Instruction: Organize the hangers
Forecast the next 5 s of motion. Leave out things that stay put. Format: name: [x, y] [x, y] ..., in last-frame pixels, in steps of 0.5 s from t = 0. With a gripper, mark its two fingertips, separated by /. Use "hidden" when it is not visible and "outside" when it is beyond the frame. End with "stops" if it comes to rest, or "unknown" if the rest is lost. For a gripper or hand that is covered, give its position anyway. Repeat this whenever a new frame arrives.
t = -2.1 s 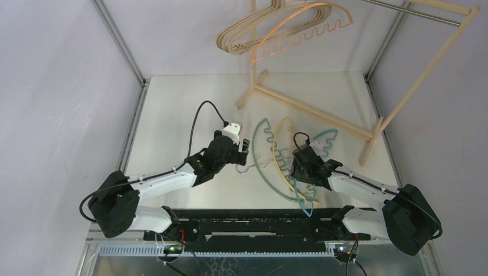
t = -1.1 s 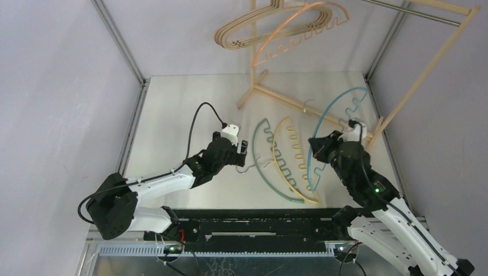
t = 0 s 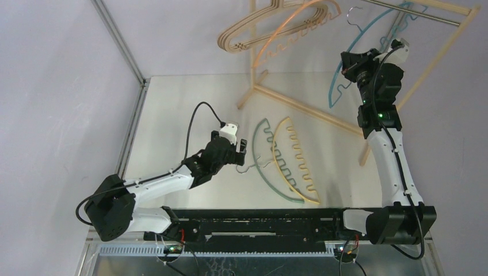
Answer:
blue plastic hanger: [368, 44] [362, 40] [367, 35] [361, 39] [354, 43] [356, 51] [354, 47] [361, 45] [357, 46] stops
yellow plastic hanger: [291, 162] [291, 162] [291, 162] [291, 162] [291, 162] [291, 162] [291, 162] [291, 162] [291, 162] [298, 160] [341, 140]
robot's right gripper: [345, 54]/[345, 54] [340, 51]/[340, 51] [352, 43]/[352, 43] [348, 38]/[353, 42] [327, 60]/[343, 67] [328, 102]/[351, 108] [283, 157]/[305, 152] [286, 176]/[292, 174] [283, 178]/[288, 176] [285, 174]/[285, 174] [320, 150]/[320, 150]

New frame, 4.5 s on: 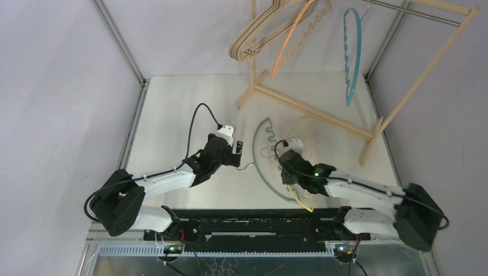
blue plastic hanger: [353, 51] [353, 47] [346, 44] [350, 40] [339, 38] [351, 47] [349, 50] [348, 47] [345, 46] [342, 44] [339, 43]
yellow plastic hanger: [299, 160] [344, 139] [376, 121] [389, 67] [358, 75] [374, 64] [384, 58] [393, 53] [379, 75] [378, 68] [379, 57]
robot's right gripper: [285, 173]/[285, 173] [322, 149]/[322, 149] [345, 135]/[345, 135] [356, 81]/[356, 81] [340, 79]/[340, 79] [356, 69]/[356, 69] [366, 64]/[366, 64] [379, 58]/[379, 58] [374, 65]/[376, 67] [367, 70]/[367, 70] [365, 61]/[365, 61]

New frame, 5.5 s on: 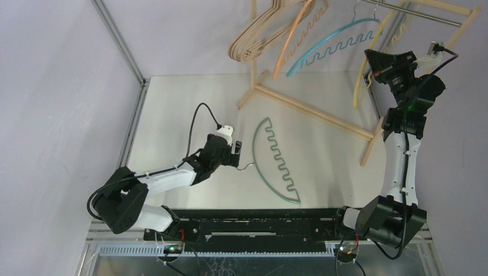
blue plastic hanger: [335, 42] [345, 40] [339, 41] [343, 41] [345, 43] [345, 46] [345, 48] [343, 50] [342, 48] [342, 43] [343, 43]
yellow plastic hanger: [379, 49] [386, 49] [375, 43] [362, 50] [359, 52] [363, 51] [367, 49] [369, 50] [367, 52] stops
green plastic hanger: [271, 163] [271, 163] [271, 163] [271, 163] [271, 163] [271, 163] [271, 163] [270, 164] [277, 159] [304, 146] [340, 147]
robot's left gripper: [220, 149]/[238, 154] [220, 149]/[238, 154] [220, 149]/[238, 154] [220, 149]/[238, 155] [221, 150]/[239, 155] [217, 148]/[235, 151] [217, 144]/[235, 146] stops
robot's right gripper: [369, 50]/[369, 50] [376, 50]/[376, 50] [352, 58]/[360, 63] [353, 90]/[372, 97] [326, 130]/[346, 131] [272, 163]/[289, 153] [262, 180]/[276, 169] [262, 185]/[273, 177] [263, 182]/[263, 182] [292, 151]/[292, 151] [327, 154]/[327, 154]

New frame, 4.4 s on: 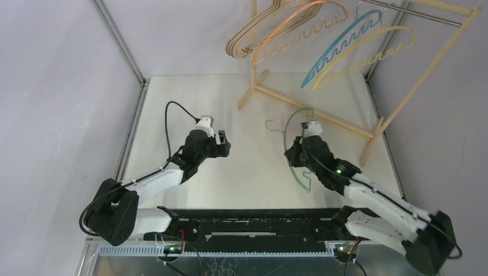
green plastic hanger: [299, 146] [335, 149] [369, 131] [377, 100] [379, 86] [384, 75] [384, 68] [388, 67] [393, 66] [397, 67] [402, 56]
robot's right gripper: [287, 153]/[287, 153] [321, 155]/[321, 155] [357, 137]/[357, 137] [357, 108]/[357, 108] [360, 90]/[360, 90] [365, 79]/[365, 79] [372, 70]/[372, 70] [377, 70]/[377, 70] [381, 68]/[381, 68] [386, 68]/[386, 68] [391, 59]/[391, 59]

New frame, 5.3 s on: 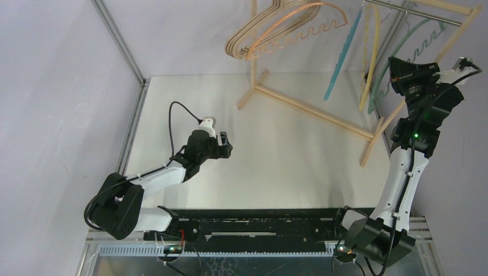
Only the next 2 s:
blue plastic hanger: [345, 49] [351, 45] [349, 49] [337, 47] [334, 43]
green plastic hanger: [404, 56] [393, 48] [391, 45] [377, 49] [371, 51]
robot's right gripper: [395, 59]/[395, 59] [383, 56]/[383, 56] [359, 54]/[360, 54] [355, 72]/[366, 81] [336, 101]/[356, 110]

